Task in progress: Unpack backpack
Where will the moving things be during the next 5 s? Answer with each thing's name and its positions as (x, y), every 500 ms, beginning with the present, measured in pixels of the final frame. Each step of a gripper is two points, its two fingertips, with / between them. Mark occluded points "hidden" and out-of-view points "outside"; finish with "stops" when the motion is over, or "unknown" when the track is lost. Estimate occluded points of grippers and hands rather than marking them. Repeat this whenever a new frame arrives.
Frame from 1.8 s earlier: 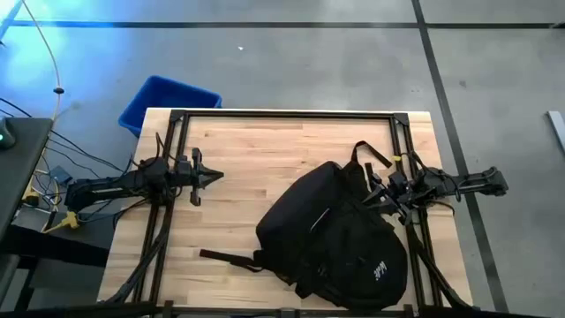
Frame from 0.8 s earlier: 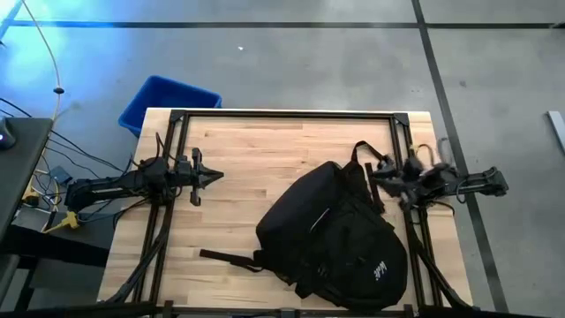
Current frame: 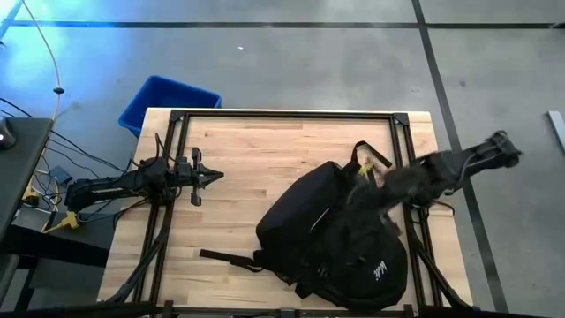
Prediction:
black backpack: (334, 237) (334, 237) (331, 237) (325, 208) (321, 199) (306, 187) (290, 176) (295, 178) (299, 181) stops
robot's left gripper: (224, 176)/(224, 176) (224, 176)/(224, 176) (223, 172)/(223, 172) (222, 169)/(222, 169) (222, 171)/(222, 171) (221, 189)/(221, 189) (216, 202)/(216, 202) (238, 217)/(238, 217) (265, 232)/(265, 233) (253, 208)/(253, 208) (248, 207)/(248, 207)
robot's right gripper: (353, 230)/(347, 220) (370, 300)/(364, 287) (352, 306)/(348, 290) (328, 267)/(328, 266) (321, 235)/(321, 235) (276, 191)/(276, 191) (253, 197)/(253, 197) (259, 206)/(259, 206) (300, 236)/(300, 236) (306, 236)/(306, 236) (304, 238)/(304, 238)

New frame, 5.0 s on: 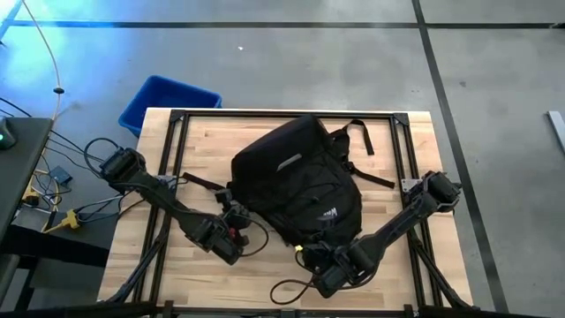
black backpack: (300, 182) (298, 197) (296, 199) (294, 200) (295, 200) (295, 200) (295, 200) (296, 200) (296, 198) (294, 197) (291, 198)
robot's left gripper: (248, 207)/(248, 207) (239, 217)/(239, 217) (240, 229)/(241, 229) (258, 243)/(258, 245) (260, 227)/(261, 228) (261, 230)/(261, 230) (259, 234)/(259, 234) (254, 239)/(254, 239) (253, 240)/(253, 240) (249, 244)/(249, 244) (259, 257)/(259, 257)
robot's right gripper: (304, 238)/(304, 238) (294, 261)/(294, 261) (290, 260)/(289, 257) (275, 268)/(273, 257) (270, 266)/(270, 255) (266, 248)/(268, 232) (269, 257)/(270, 241) (258, 236)/(262, 221) (262, 219)/(262, 218) (260, 218)/(260, 218) (266, 242)/(264, 226)

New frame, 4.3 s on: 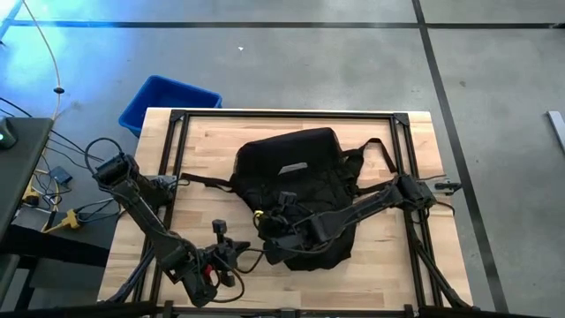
black backpack: (296, 196) (293, 197) (289, 199) (289, 199) (285, 207) (278, 210) (270, 211) (261, 213) (257, 207) (252, 206) (252, 207)
robot's left gripper: (250, 244)/(250, 244) (250, 247)/(250, 247) (284, 270)/(284, 272) (320, 245)/(316, 261) (295, 256)/(295, 257) (252, 260)/(252, 260) (254, 259)/(254, 259) (248, 262)/(248, 262) (237, 254)/(237, 254) (229, 251)/(229, 252) (235, 255)/(235, 255)
robot's right gripper: (263, 212)/(263, 212) (253, 230)/(253, 225) (309, 248)/(307, 226) (345, 253)/(348, 233) (344, 250)/(349, 231) (328, 273)/(330, 255) (315, 255)/(317, 243) (327, 215)/(330, 209) (326, 230)/(327, 224) (305, 240)/(307, 232) (299, 232)/(301, 222)

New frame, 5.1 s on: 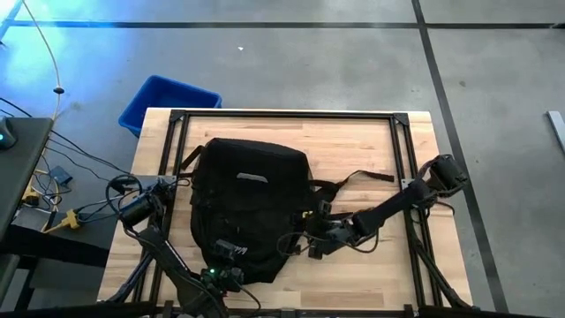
black backpack: (252, 208) (255, 206) (258, 204) (259, 204) (258, 204) (260, 206) (262, 204) (253, 194) (245, 194) stops
robot's left gripper: (236, 255)/(236, 255) (246, 254)/(246, 254) (254, 252)/(254, 259) (267, 244)/(268, 253) (284, 225)/(284, 234) (297, 178)/(298, 186) (293, 158)/(295, 166) (264, 143)/(265, 147) (253, 148)/(254, 151) (294, 208)/(293, 213) (304, 222)/(293, 231)
robot's right gripper: (298, 231)/(300, 222) (302, 230)/(302, 229) (315, 227)/(315, 227) (312, 221)/(314, 216) (308, 215)/(310, 210) (316, 226)/(316, 226) (318, 232)/(318, 232) (318, 241)/(318, 241) (318, 242)/(318, 242) (323, 233)/(323, 233) (324, 233)/(324, 233)

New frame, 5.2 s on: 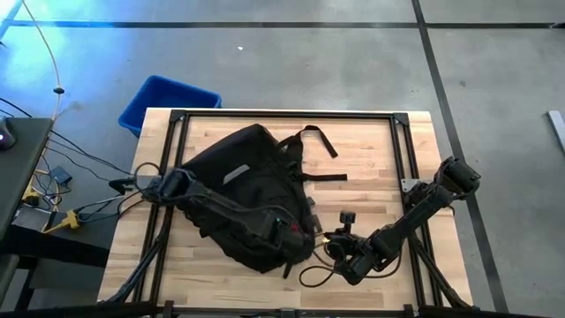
black backpack: (246, 198) (255, 197) (259, 194) (260, 197) (260, 201) (260, 201) (263, 195) (267, 190) (274, 193) (279, 204) (273, 217)
blue first aid kit: hidden hidden hidden hidden hidden hidden hidden (313, 204) (319, 208) (325, 219) (320, 234)
robot's left gripper: (312, 229)/(299, 234) (322, 219)/(319, 220) (324, 193)/(324, 193) (301, 155)/(301, 155) (304, 223)/(304, 228) (309, 230)/(310, 244) (324, 215)/(324, 215) (323, 189)/(323, 189) (324, 169)/(324, 169) (297, 171)/(297, 171) (269, 204)/(269, 204)
robot's right gripper: (325, 234)/(325, 234) (324, 235)/(324, 235) (313, 250)/(313, 250) (308, 264)/(308, 264) (310, 260)/(310, 260) (310, 260)/(310, 260) (308, 254)/(308, 254) (302, 260)/(302, 260) (279, 265)/(279, 265) (273, 272)/(272, 269) (307, 266)/(306, 254)

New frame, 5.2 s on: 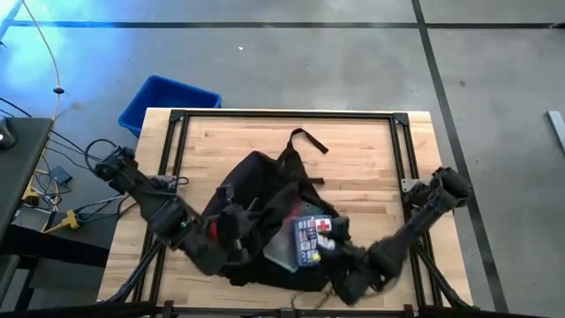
black backpack: (267, 223) (264, 232) (261, 229) (257, 225) (255, 223) (256, 224) (257, 231) (261, 233) (276, 207) stops
blue first aid kit: (314, 240) (305, 256) (301, 257) (297, 258) (293, 257) (294, 257) (297, 258) (302, 261) (288, 262) (280, 261) (275, 258)
robot's left gripper: (263, 214)/(263, 214) (248, 210)/(248, 210) (238, 181)/(238, 181) (252, 169)/(252, 169) (241, 175)/(243, 185) (227, 195)/(229, 208) (250, 259)/(249, 270) (270, 244)/(270, 254) (272, 213)/(273, 219) (271, 214)/(273, 219) (273, 204)/(275, 209)
robot's right gripper: (317, 244)/(317, 231) (301, 235)/(297, 216) (308, 247)/(305, 232) (310, 250)/(309, 236) (307, 249)/(307, 236) (306, 248)/(306, 235) (305, 247)/(306, 234) (307, 251)/(307, 238) (305, 259)/(305, 247) (287, 251)/(290, 242) (279, 247)/(282, 239)

